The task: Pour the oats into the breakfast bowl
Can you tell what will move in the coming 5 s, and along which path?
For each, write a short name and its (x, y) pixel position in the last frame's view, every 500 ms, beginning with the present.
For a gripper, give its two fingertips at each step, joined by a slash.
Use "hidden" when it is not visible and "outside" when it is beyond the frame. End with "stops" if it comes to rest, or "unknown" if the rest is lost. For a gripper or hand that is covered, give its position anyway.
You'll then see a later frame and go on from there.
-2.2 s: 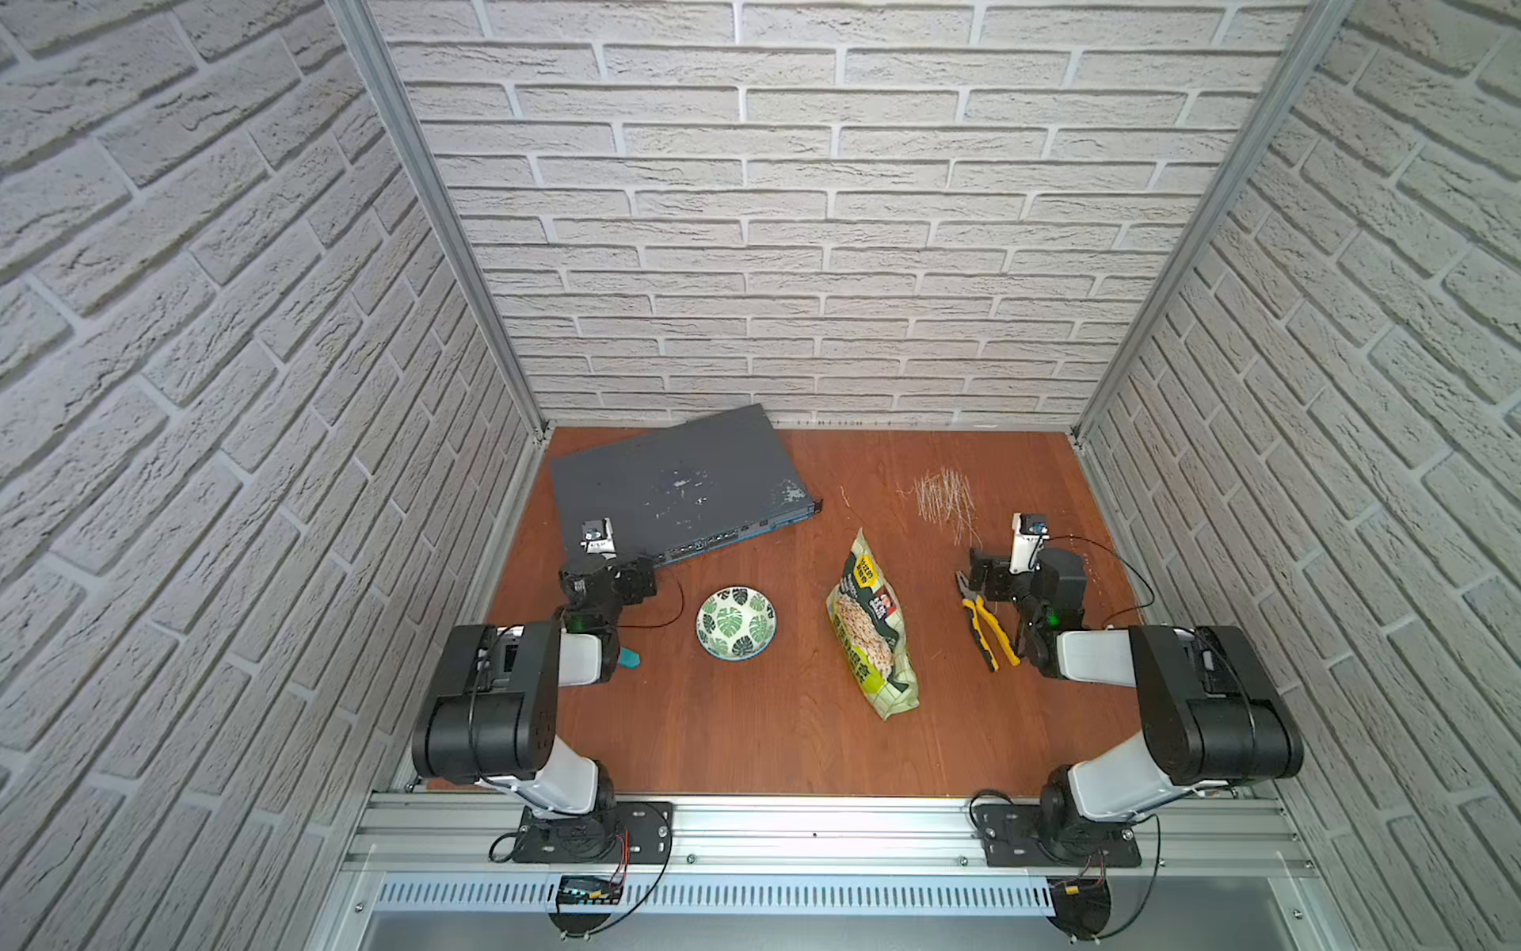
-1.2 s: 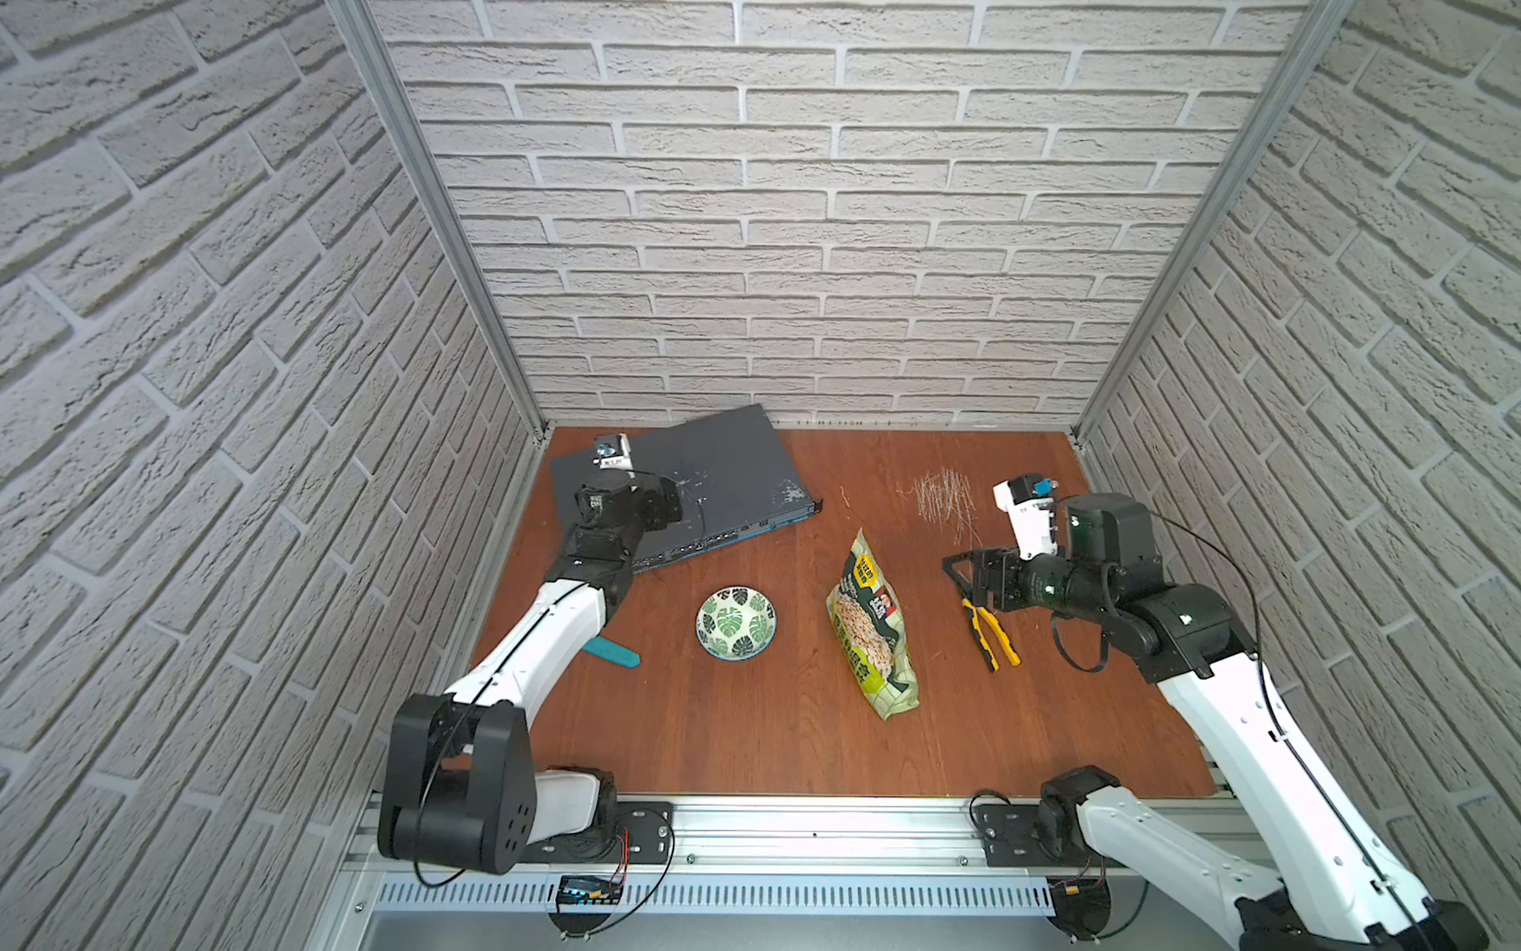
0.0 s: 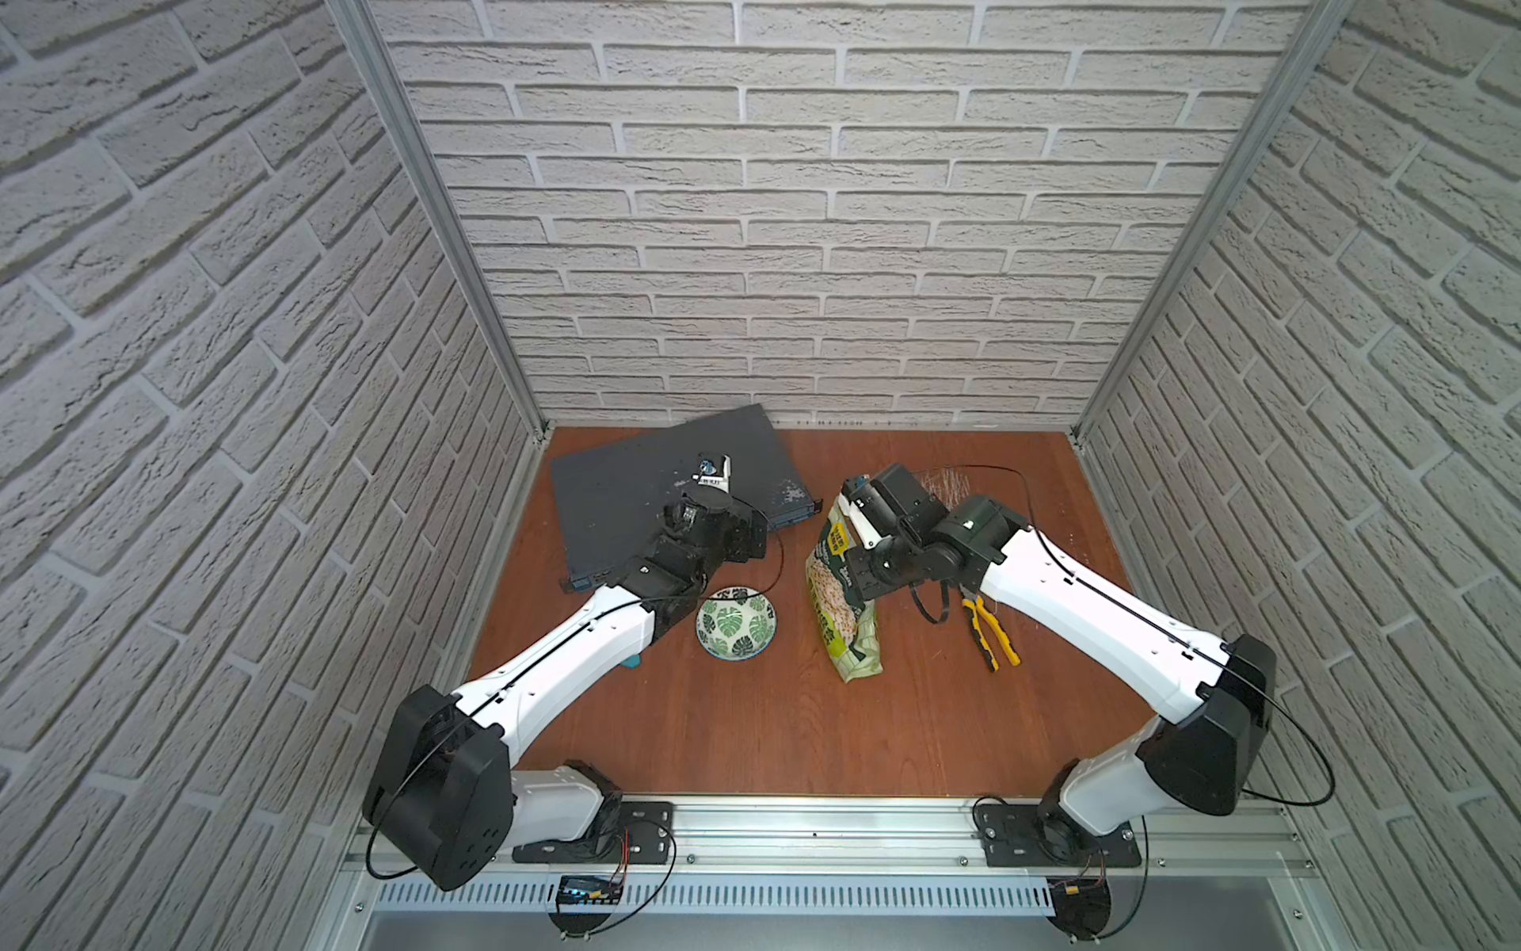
robot's left gripper: (705, 506)/(763, 510) (731, 508)/(779, 508) (797, 517)/(818, 513) (805, 517)/(826, 511) (805, 517)/(825, 511) (803, 520)/(824, 515) (819, 531)/(840, 525) (826, 536)/(841, 531) (840, 531)/(840, 531) stops
robot's right gripper: (856, 572)/(857, 571) (849, 545)/(871, 541) (869, 550)/(886, 549) (856, 554)/(868, 554) (850, 559)/(863, 559) (853, 563)/(853, 563) (843, 567)/(843, 567) (844, 566)/(844, 566) (846, 567)/(856, 566) stops

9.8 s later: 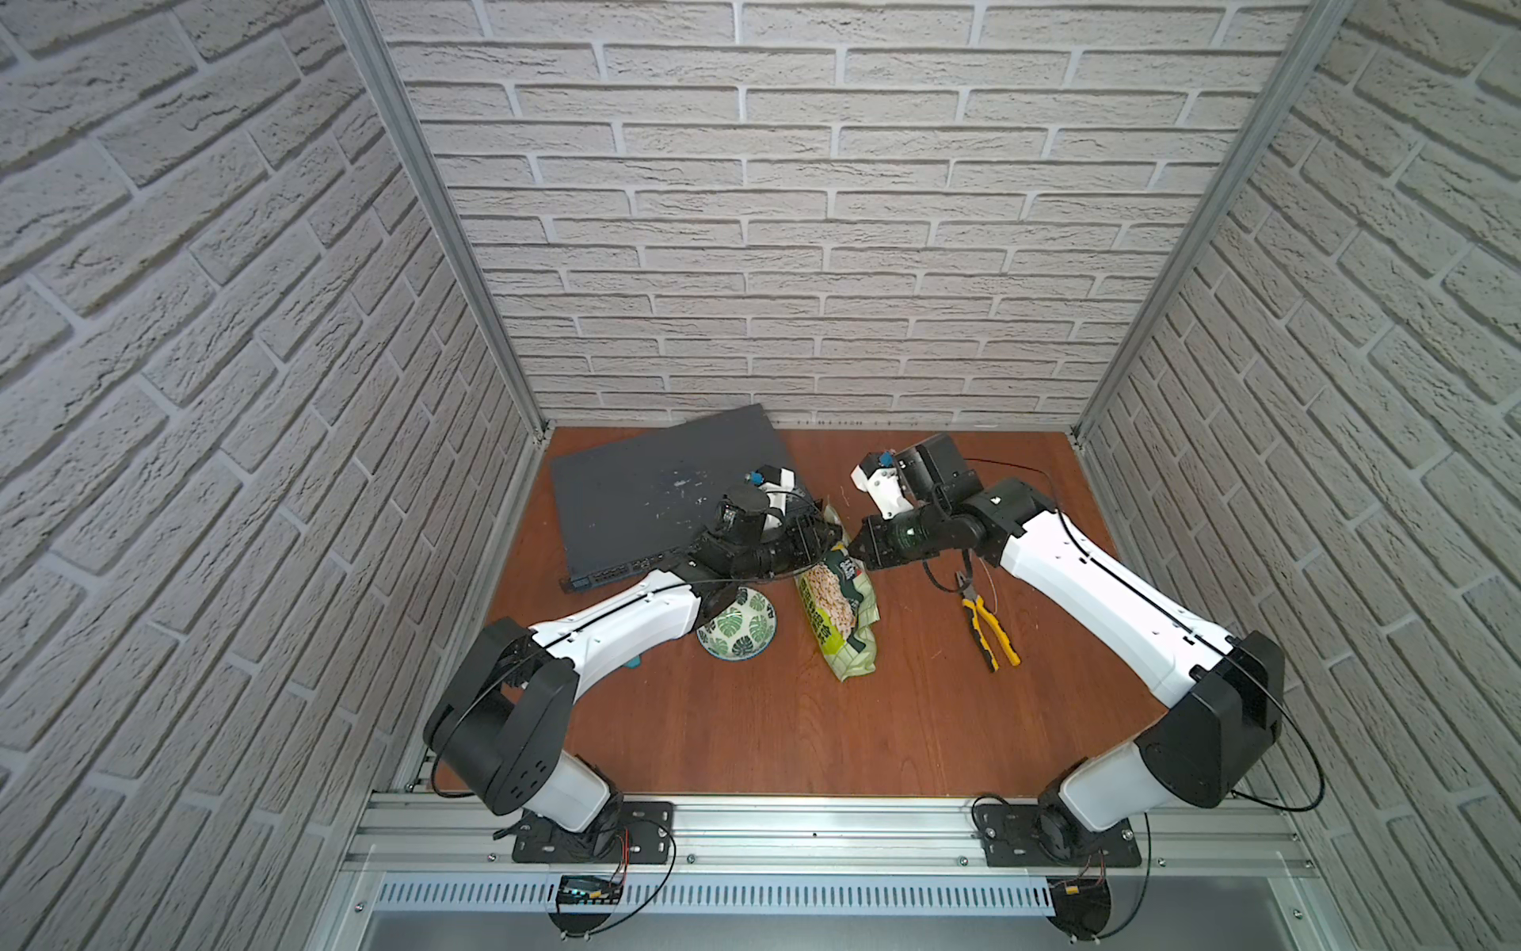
robot's right gripper: (851, 551)/(851, 551) (852, 551)/(853, 551) (844, 552)/(865, 548) (843, 546)/(861, 544) (848, 547)/(856, 546) (852, 544)/(862, 543) (842, 539)/(861, 537) (839, 525)/(857, 525) (840, 529)/(854, 529) (851, 532)/(861, 531) (837, 520)/(852, 520)

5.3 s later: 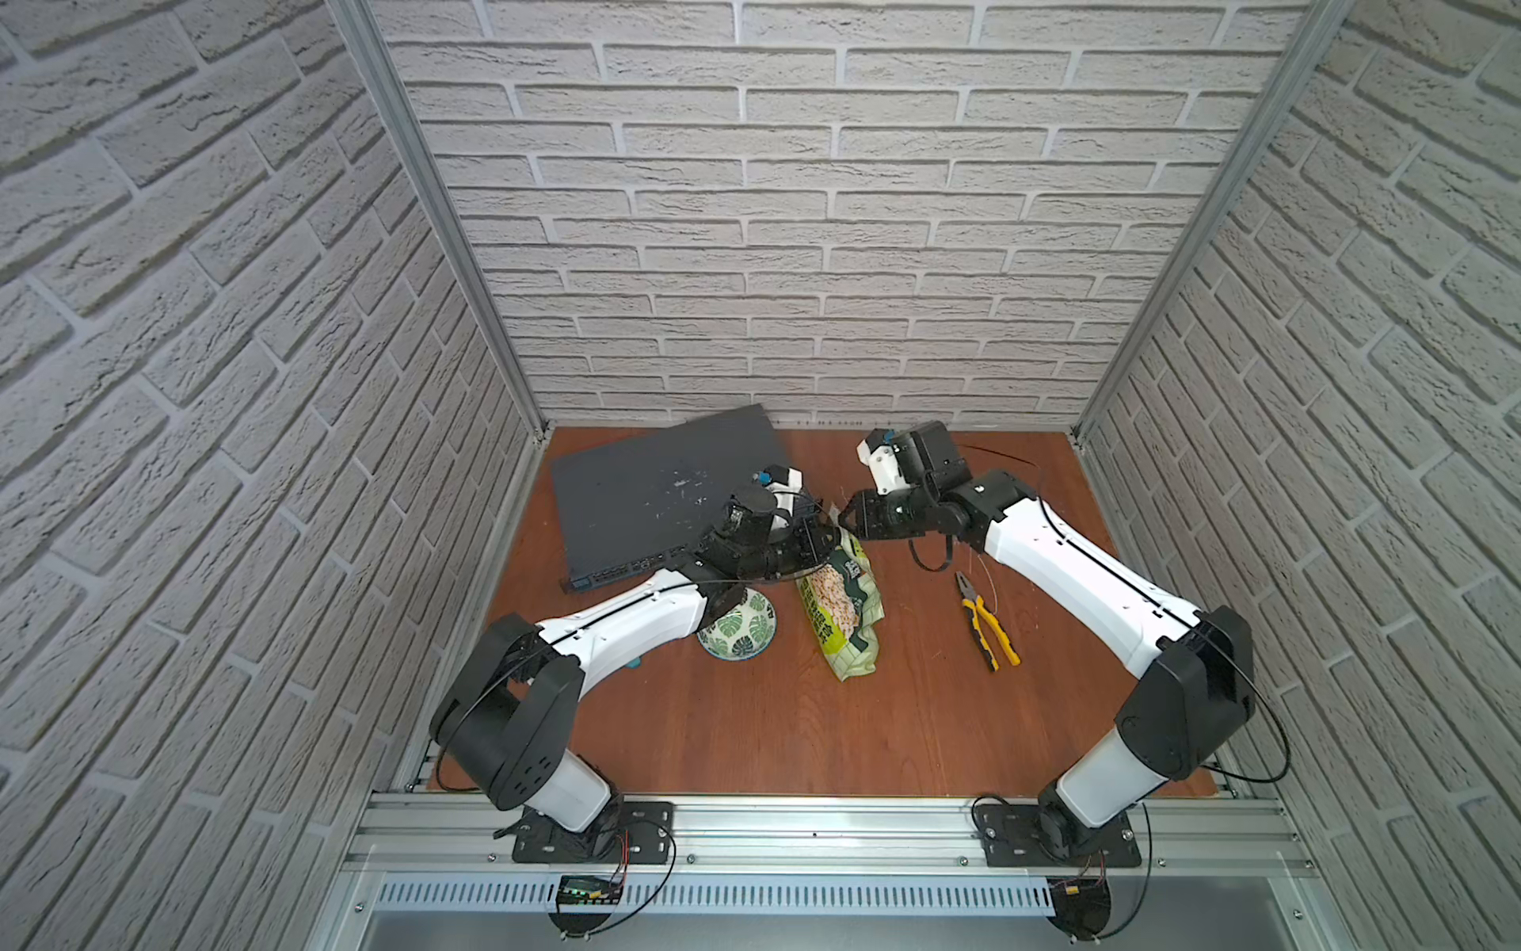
robot's right gripper: (840, 520)/(856, 519) (833, 519)/(851, 518) (843, 520)/(856, 519) (854, 521)/(862, 520) (854, 536)/(867, 532) (839, 522)/(856, 519) (848, 524)/(859, 521) (853, 534)/(863, 531) (854, 548)/(858, 547) stops

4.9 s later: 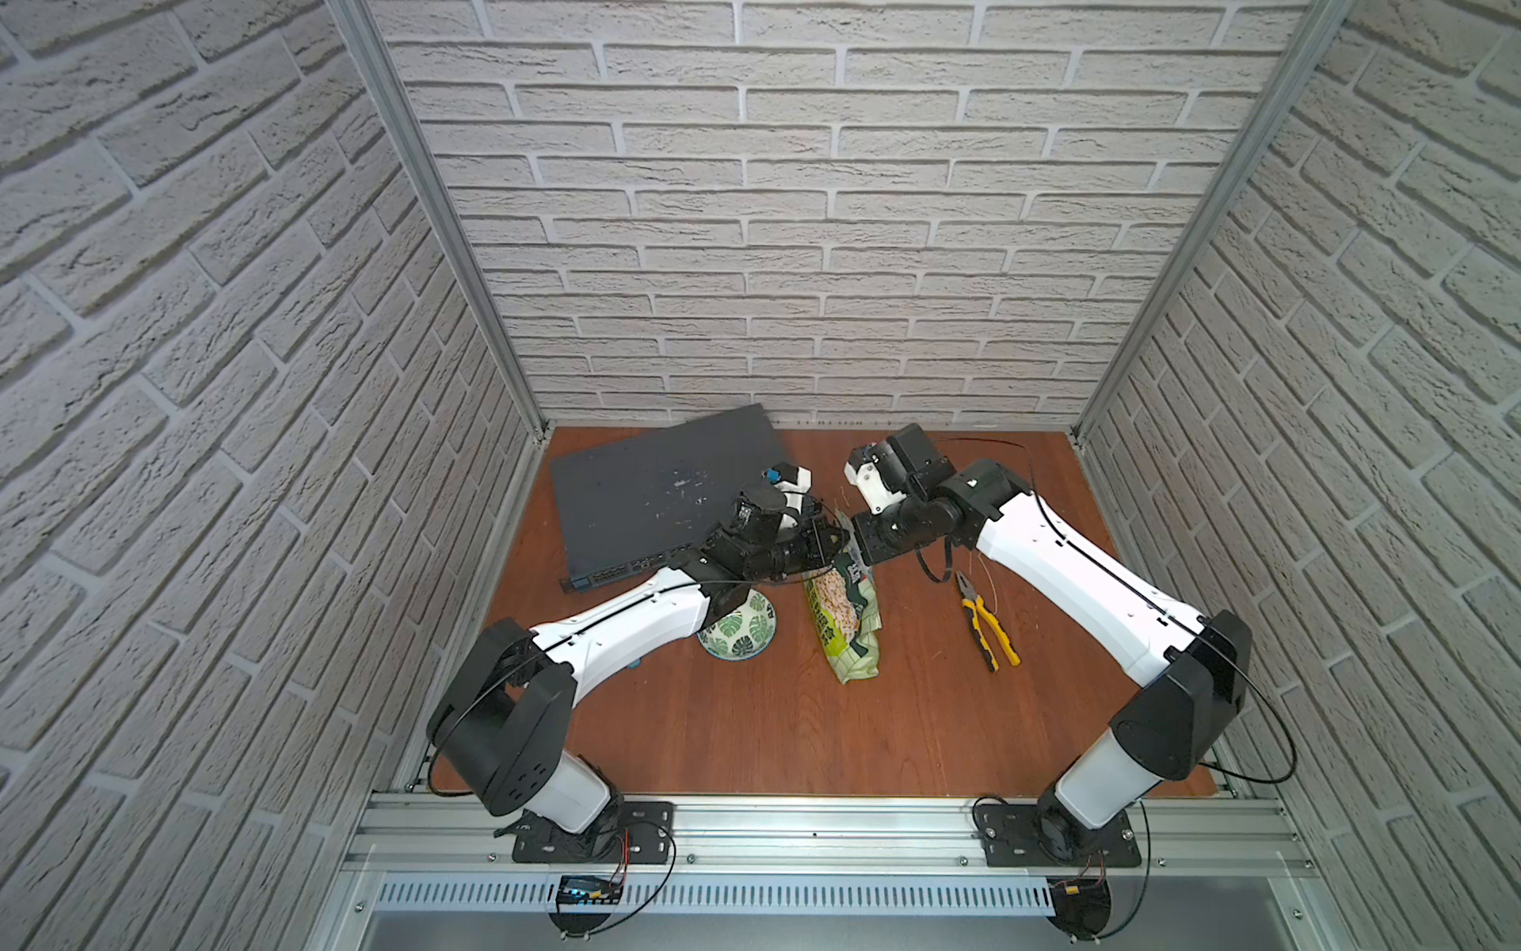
robot's left gripper: (851, 533)/(851, 533) (847, 536)/(852, 534) (853, 534)/(859, 533) (865, 533)/(865, 533) (866, 533)/(866, 533) (865, 534)/(865, 534) (865, 531)/(865, 531) (851, 542)/(851, 542) (831, 552)/(831, 552) (811, 538)/(832, 539) (825, 531)/(841, 532)
robot's right gripper: (864, 541)/(864, 541) (860, 543)/(860, 543) (861, 543)/(861, 543) (867, 543)/(867, 543) (863, 549)/(873, 546) (867, 549)/(867, 549) (873, 544)/(873, 544) (892, 528)/(892, 528) (888, 526)/(888, 526) (876, 533)/(877, 533) (877, 534)/(877, 534)

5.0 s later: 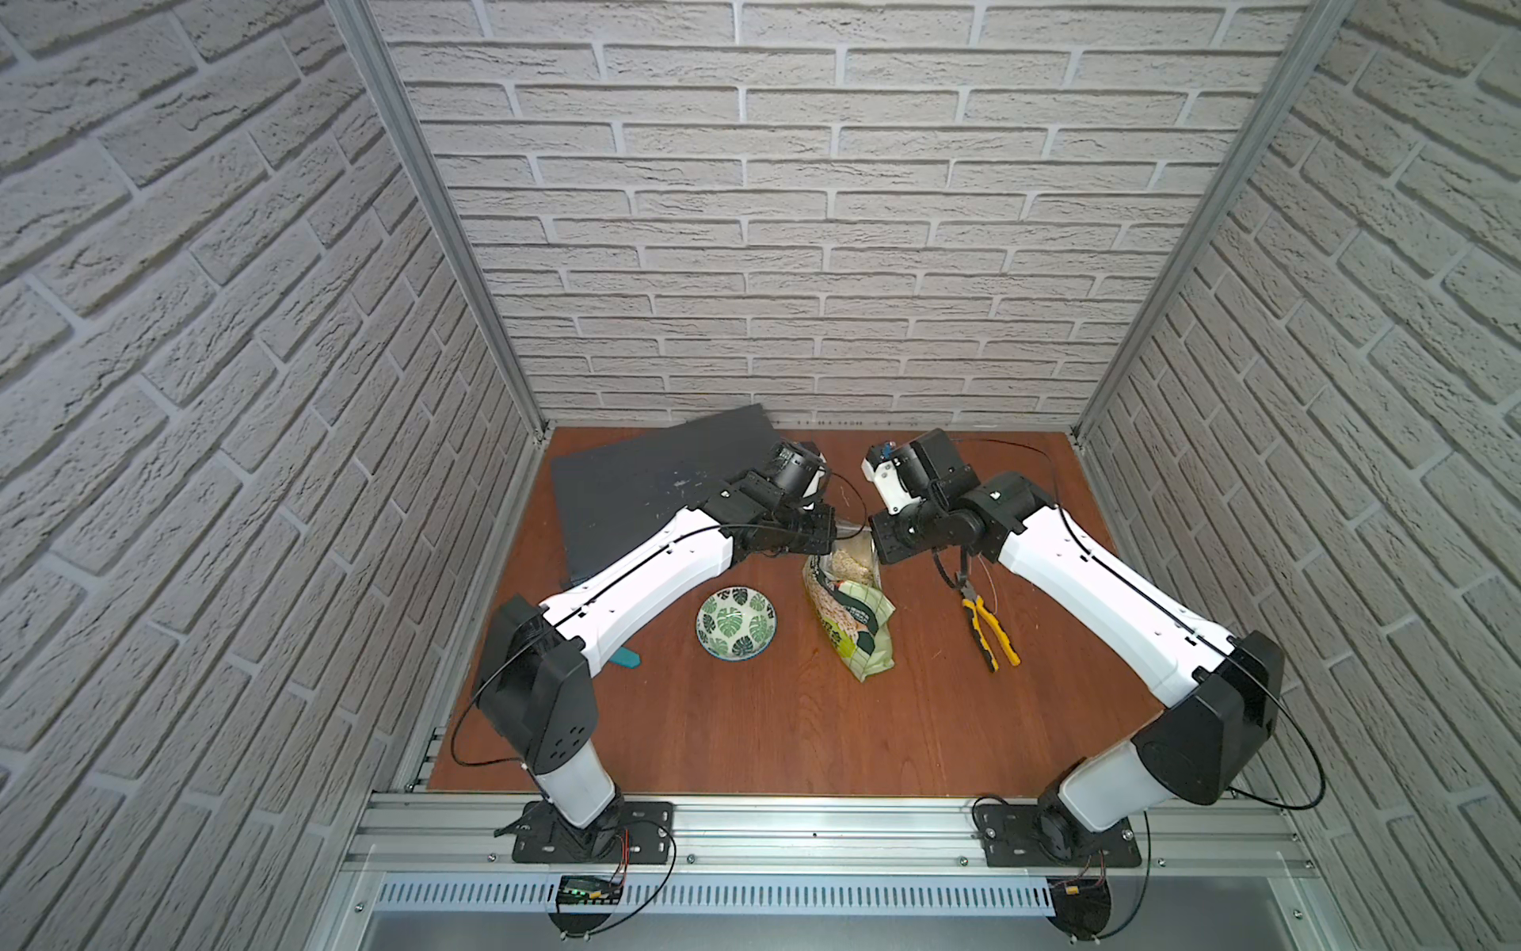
green and yellow oats bag: (848, 597) (848, 595) (847, 594) (846, 592) (843, 587) (839, 583) (834, 580) (826, 574) (825, 573) (829, 570) (835, 567)
robot's left gripper: (825, 532)/(840, 532) (836, 538)/(837, 539) (834, 540)/(834, 540) (832, 542)/(832, 542) (830, 546)/(830, 546) (828, 545)/(828, 545) (825, 544)/(826, 544) (819, 544)/(819, 544) (791, 549)/(791, 549) (781, 549)/(785, 548) (686, 536)/(709, 526)
robot's right gripper: (877, 534)/(877, 534) (877, 518)/(877, 518) (880, 523)/(917, 507) (883, 608)/(920, 587) (870, 593)/(888, 583) (858, 614)/(891, 594) (836, 613)/(867, 586) (831, 604)/(848, 587) (840, 593)/(847, 588) (858, 588)/(865, 581) (877, 581)/(885, 572)

